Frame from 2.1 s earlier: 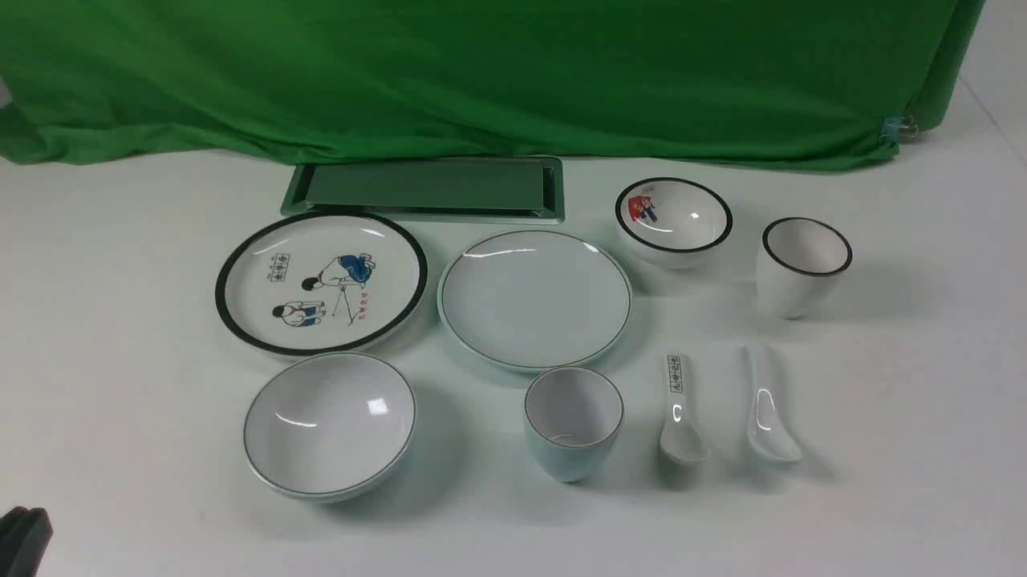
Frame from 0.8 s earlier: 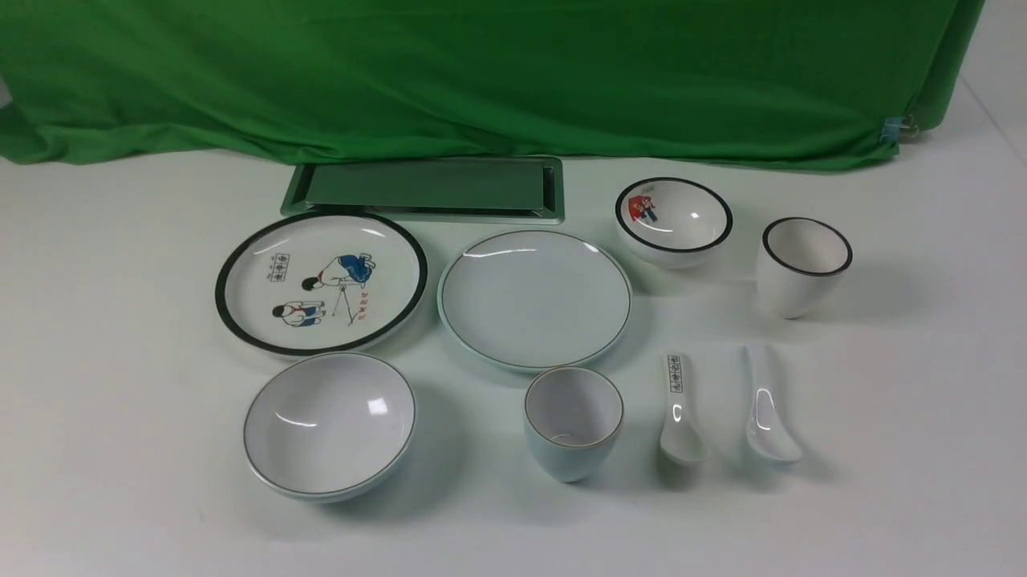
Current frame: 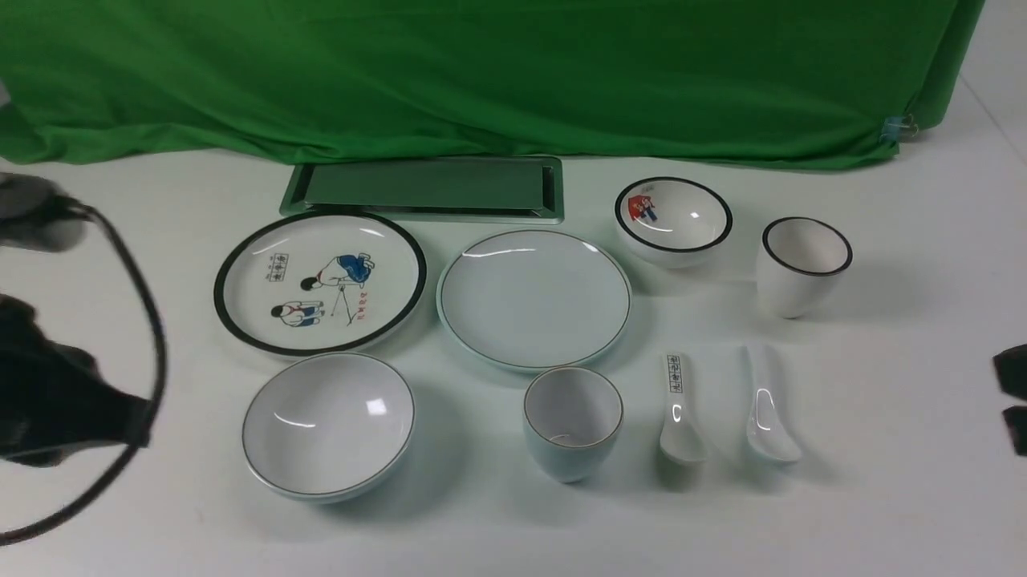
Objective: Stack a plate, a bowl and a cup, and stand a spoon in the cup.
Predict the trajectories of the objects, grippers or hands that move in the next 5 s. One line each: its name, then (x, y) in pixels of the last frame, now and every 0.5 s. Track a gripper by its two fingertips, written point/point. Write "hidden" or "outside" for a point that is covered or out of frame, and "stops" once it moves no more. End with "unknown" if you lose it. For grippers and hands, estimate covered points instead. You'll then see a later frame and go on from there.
pale blue bowl: (329, 428) (341, 431) (351, 432) (383, 390) (494, 243) (533, 281) stops
pale blue cup: (573, 423) (573, 423) (573, 423) (573, 423) (573, 423) (573, 423) (573, 423) (573, 428) (564, 389) (530, 216) (530, 258)
robot's left gripper: (114, 419)/(116, 420) (239, 429)/(289, 437) (288, 423)/(296, 424) (289, 379)/(293, 380) (451, 211)/(455, 212) (465, 258)/(482, 261) (475, 172)/(533, 200) (513, 371)/(561, 404) (525, 400)/(528, 402) (493, 208)/(496, 209) (499, 240)/(510, 246)
robot's right gripper: (1010, 368)/(1012, 367) (872, 446)/(874, 445) (854, 411)/(856, 409) (852, 407)/(854, 405) (848, 398)/(850, 396) (845, 394)/(849, 390) (859, 390)/(864, 385) (865, 393)/(872, 386) (860, 382)/(868, 375) (855, 378)/(863, 371) (835, 404)/(844, 396)

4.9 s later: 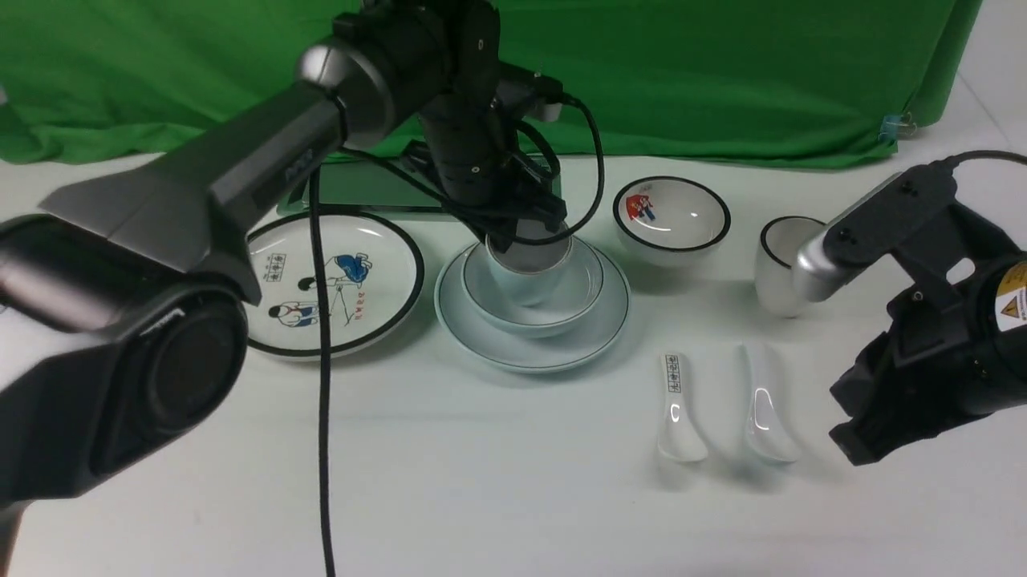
plain pale blue spoon: (769, 409) (769, 409) (769, 409) (765, 325) (584, 148) (518, 186) (523, 210) stops
robot's left gripper: (501, 240)/(507, 243) (461, 131)/(513, 155) outside (269, 179)/(269, 179) (262, 273)/(262, 273) (269, 265)/(269, 265) (250, 297)/(250, 297) (70, 442)/(71, 442) outside stops
robot's right gripper: (842, 396)/(850, 389) (795, 363)/(849, 333) (725, 386)/(775, 372) (735, 340)/(753, 336) (534, 17)/(556, 11) (495, 145)/(514, 138) (499, 171)/(533, 155) outside (957, 189)/(964, 183) (972, 204)/(988, 192) outside

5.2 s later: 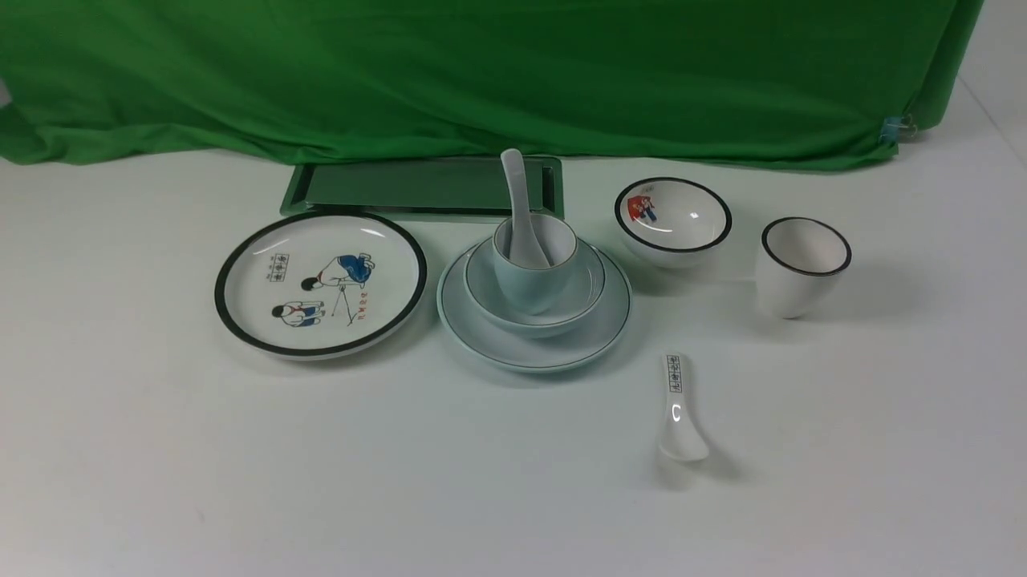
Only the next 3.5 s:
robot's left gripper: outside outside outside outside outside (3, 527)/(4, 527) outside outside

